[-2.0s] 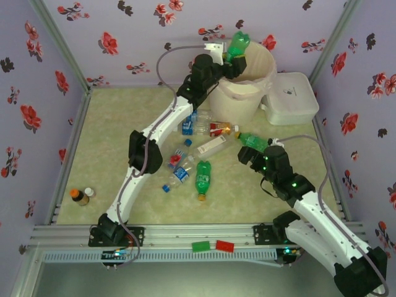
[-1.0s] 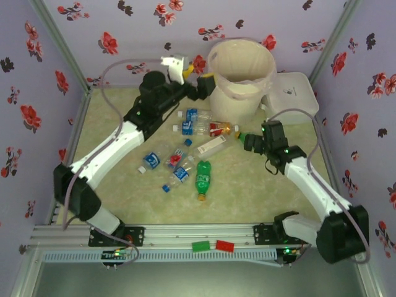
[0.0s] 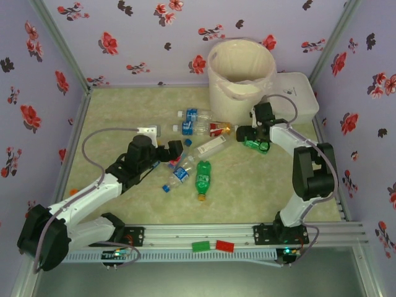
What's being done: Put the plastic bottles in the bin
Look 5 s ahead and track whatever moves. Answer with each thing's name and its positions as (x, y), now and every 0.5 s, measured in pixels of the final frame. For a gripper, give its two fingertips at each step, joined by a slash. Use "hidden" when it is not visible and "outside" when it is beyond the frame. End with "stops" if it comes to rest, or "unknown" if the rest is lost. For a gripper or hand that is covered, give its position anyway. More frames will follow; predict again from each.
green bottle with yellow cap: (254, 143) (254, 144) (252, 142) (254, 142) (261, 138) (261, 113) (257, 73) (249, 53) (235, 79) hidden hidden
robot's left gripper: (160, 142)/(180, 142) (160, 142)/(180, 140) (161, 141)/(180, 140) (160, 142)/(179, 140) (159, 141)/(178, 139) (150, 143)/(169, 139) (139, 149)/(158, 144) (131, 162)/(150, 158) (130, 166)/(149, 161) (131, 160)/(152, 157) (139, 151)/(160, 150)
robot's right gripper: (241, 136)/(261, 136) (242, 142)/(262, 143) (246, 145)/(265, 146) (248, 146)/(262, 147) (253, 148)/(264, 150) (263, 129)/(274, 132) (259, 72)/(269, 76) (241, 55)/(251, 60) (231, 52)/(251, 59) (213, 99)/(236, 100) (208, 145)/(229, 148)

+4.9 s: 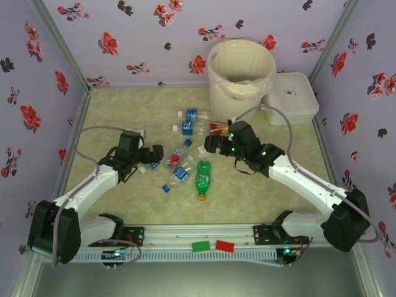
clear bottle with blue label and white cap: (155, 158) (155, 158) (153, 158) (151, 146) (165, 121) (203, 74) (226, 52) (240, 68) hidden hidden hidden
robot's left gripper: (138, 151)/(159, 149) (144, 154)/(163, 153) (145, 159)/(162, 159) (145, 155)/(158, 155) (151, 122)/(163, 121) (203, 68)/(215, 71) (227, 42)/(237, 45) (228, 52)/(242, 54) (222, 48)/(242, 53) (182, 76)/(203, 86) (149, 132)/(170, 134)
robot's right gripper: (208, 141)/(229, 143) (207, 144)/(227, 148) (208, 143)/(228, 148) (208, 144)/(228, 149) (212, 144)/(233, 149) (220, 154)/(240, 160) (223, 153)/(243, 158) (231, 152)/(252, 158) (233, 151)/(254, 159) (220, 143)/(239, 153) (208, 139)/(224, 151)

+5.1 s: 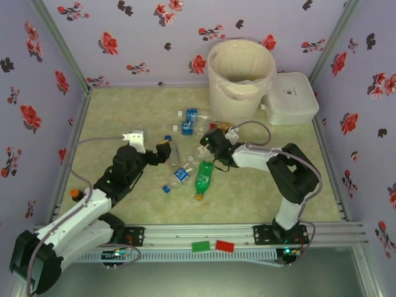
clear bottle with white label: (211, 147) (212, 148) (214, 148) (215, 146) (220, 140) (245, 128) (269, 116) (261, 87) (245, 54) (238, 74) (238, 75)
robot's left gripper: (146, 140)/(167, 141) (143, 154)/(163, 152) (143, 155)/(163, 153) (143, 157)/(163, 154) (143, 156)/(162, 153) (143, 155)/(162, 152) (145, 154)/(164, 151) (144, 153)/(164, 150) (144, 155)/(164, 152) stops
robot's right gripper: (208, 140)/(223, 153) (212, 140)/(223, 153) (217, 141)/(224, 153) (219, 138)/(224, 150) (221, 133)/(225, 144) (243, 127)/(249, 137) (269, 116)/(281, 124) (274, 44)/(288, 52) (244, 45)/(256, 50) (236, 39)/(256, 47) (239, 47)/(261, 54)

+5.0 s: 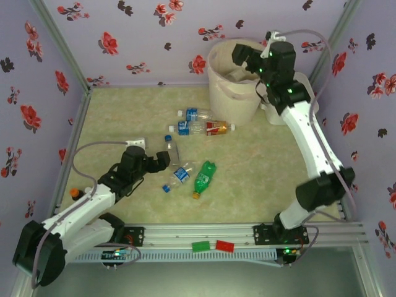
square bottle with flower label and blue cap: (173, 153) (173, 153) (173, 153) (171, 144) (169, 135) (175, 115) (209, 59) (233, 44) (239, 58) (249, 79) (249, 80)
robot's left gripper: (146, 157)/(166, 154) (156, 154)/(177, 151) (163, 157)/(183, 154) (165, 158)/(181, 156) (164, 155)/(173, 154) (167, 123)/(177, 124) (204, 66)/(213, 70) (228, 47)/(237, 51) (226, 55)/(242, 61) (217, 55)/(237, 61) (180, 80)/(200, 91)
robot's right gripper: (239, 48)/(261, 55) (233, 118)/(253, 124) (237, 148)/(252, 159) (233, 148)/(248, 159) (234, 146)/(249, 158) (234, 147)/(249, 159) (236, 147)/(250, 159) (238, 147)/(252, 159) (243, 148)/(256, 160) (238, 153)/(252, 165) (212, 158)/(230, 166)

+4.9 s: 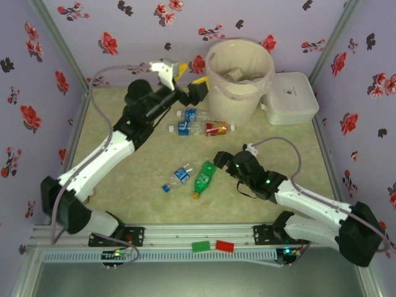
green bottle with yellow cap: (204, 178) (204, 178) (204, 179) (207, 181) (208, 175) (214, 144) (226, 100) (239, 56) (233, 61) (228, 66) (223, 71)
robot's left gripper: (187, 65)/(207, 77) (159, 130)/(179, 136) (145, 163)/(164, 162) (145, 164)/(164, 162) (146, 164)/(165, 162) (147, 163)/(166, 161) (147, 164)/(166, 162) (148, 165)/(167, 164) (147, 165)/(166, 163) (148, 166)/(167, 165) (159, 166)/(178, 168)
robot's right gripper: (219, 156)/(236, 166) (197, 167)/(216, 174) (200, 171)/(219, 179) (202, 174)/(218, 181) (203, 173)/(214, 177) (202, 131)/(213, 135) (219, 68)/(230, 72) (235, 48)/(246, 53) (224, 48)/(245, 56) (228, 51)/(251, 57) (220, 115)/(242, 118)

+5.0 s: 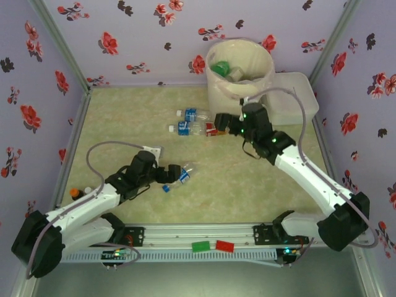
clear bottle with blue label and blue cap: (181, 176) (181, 176) (181, 176) (180, 176) (186, 151) (193, 120) (223, 73) (235, 58) (231, 64) (228, 67) (228, 67)
robot's left gripper: (159, 166)/(179, 168) (169, 171)/(188, 176) (176, 175)/(194, 181) (178, 175)/(189, 180) (179, 165)/(189, 168) (188, 123)/(199, 127) (216, 68)/(227, 74) (231, 46)/(242, 52) (224, 48)/(243, 54) (220, 45)/(241, 53) (185, 75)/(207, 83)
robot's right gripper: (220, 117)/(242, 120) (232, 152)/(250, 160) (232, 150)/(249, 161) (231, 149)/(249, 160) (231, 147)/(248, 159) (225, 147)/(241, 157) (224, 156)/(240, 165) (230, 151)/(246, 161) (240, 153)/(256, 164) (239, 155)/(254, 165) (219, 141)/(240, 145)

